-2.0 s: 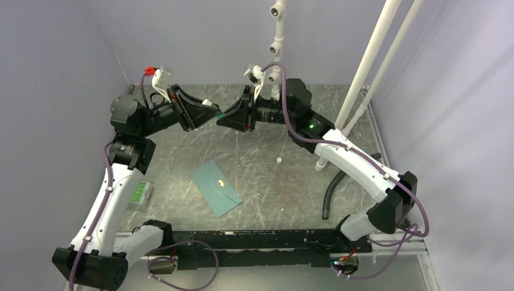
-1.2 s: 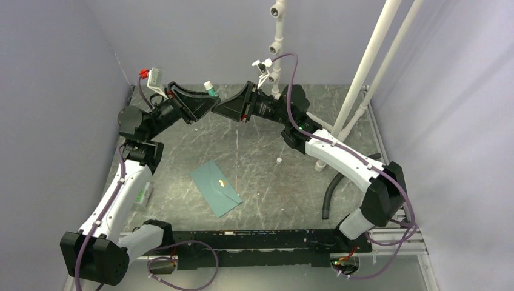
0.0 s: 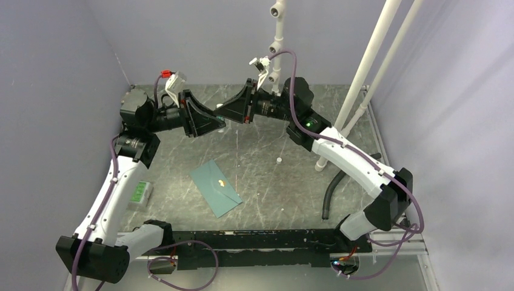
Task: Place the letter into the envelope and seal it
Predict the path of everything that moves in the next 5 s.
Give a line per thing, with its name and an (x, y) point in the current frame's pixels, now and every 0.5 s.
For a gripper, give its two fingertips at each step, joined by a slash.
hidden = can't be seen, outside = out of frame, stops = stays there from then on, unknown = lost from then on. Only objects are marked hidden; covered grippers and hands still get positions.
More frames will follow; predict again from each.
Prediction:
green and white glue stick: (220, 117) (222, 109) (221, 106) (215, 111) (208, 122) (209, 122) (210, 123) (218, 126) (229, 128) stops
small white glue cap: (279, 160) (279, 160) (279, 160) (279, 160) (279, 160) (279, 160) (278, 160) (263, 147) (240, 127) (241, 127) (242, 122)
robot's left gripper: (224, 118)/(225, 123) (221, 114)/(226, 118) (222, 111)/(223, 112) (212, 121)/(214, 120) (208, 129)/(210, 129) (208, 130)/(211, 130) (209, 130)/(211, 130) (218, 134)/(220, 135) (227, 136)/(227, 138) stops
robot's right gripper: (215, 110)/(216, 108) (221, 99)/(222, 99) (219, 97)/(221, 97) (235, 106)/(245, 108) (269, 147)/(282, 147) (274, 159)/(285, 159) (279, 162)/(282, 161) (258, 142)/(260, 142) (240, 129)/(240, 128) (242, 130)/(242, 129) (243, 124)/(243, 123)

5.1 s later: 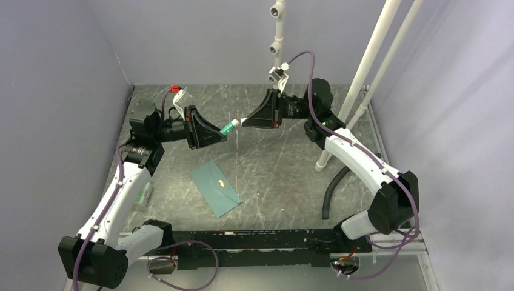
green and white glue stick: (229, 128) (228, 130) (227, 135) (227, 138) (225, 137) (224, 136) (223, 135) (223, 138) (224, 140) hidden hidden
small white glue cap: (243, 121) (240, 124) (236, 129) (235, 133) (232, 133) (231, 132) (230, 130) (228, 132) (226, 136) hidden hidden
robot's left gripper: (226, 135)/(226, 136) (227, 137)/(227, 139) (225, 141)/(225, 142) (224, 144)/(224, 146) (222, 144)/(223, 146) (223, 142)/(223, 143) (223, 141)/(223, 142) (219, 145)/(221, 146) (221, 148)/(223, 148) (235, 157)/(239, 157) (229, 160)/(241, 160)
robot's right gripper: (243, 123)/(243, 122) (239, 124)/(239, 123) (237, 130)/(237, 129) (235, 137)/(235, 136) (231, 137)/(232, 137) (229, 134)/(230, 134) (227, 132)/(228, 132) (229, 124)/(243, 125) (246, 125)/(262, 127) (259, 136)/(276, 138) (262, 142)/(279, 143)

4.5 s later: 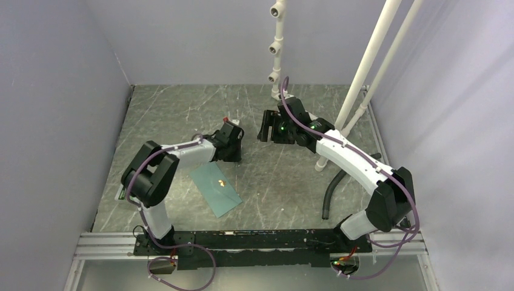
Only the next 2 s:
robot's left gripper: (234, 158)/(239, 158) (229, 160)/(241, 160) (214, 145)/(236, 143) (137, 159)/(163, 152) (115, 167)/(143, 163)
robot's right gripper: (259, 137)/(276, 138) (262, 142)/(279, 144) (267, 145)/(290, 144) (281, 155)/(307, 152) (320, 139)/(347, 141)

